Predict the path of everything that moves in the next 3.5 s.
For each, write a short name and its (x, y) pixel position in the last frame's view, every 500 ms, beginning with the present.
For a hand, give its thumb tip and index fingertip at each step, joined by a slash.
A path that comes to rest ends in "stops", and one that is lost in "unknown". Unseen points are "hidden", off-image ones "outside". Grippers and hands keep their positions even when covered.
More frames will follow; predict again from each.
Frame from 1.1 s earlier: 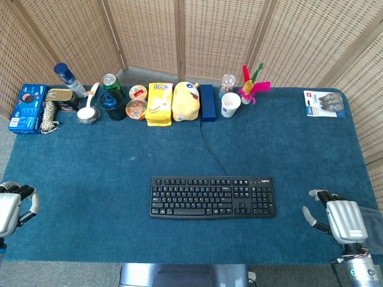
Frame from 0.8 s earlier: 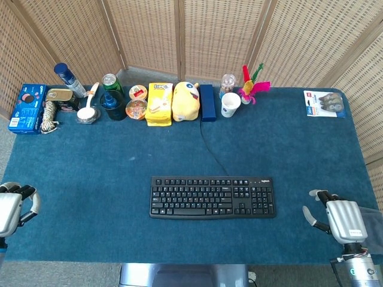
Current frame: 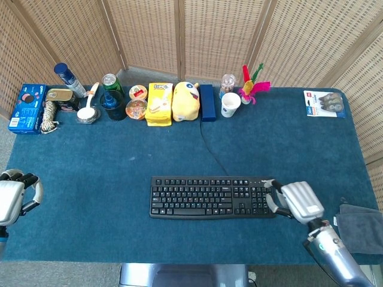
left hand: (39, 184)/(34, 187) (42, 182)/(36, 186) (44, 184)/(38, 188) (45, 183)/(39, 188) (45, 183)/(39, 188) (44, 184)/(38, 188) (39, 190)/(34, 193) (34, 197)/(28, 200)
right hand: (267, 196)/(265, 185) (238, 190)/(234, 187) (230, 188)/(229, 185) (234, 189)/(233, 185) (235, 191)/(235, 187) (238, 189)/(237, 185) (254, 182)/(251, 176) (272, 180)/(269, 171)

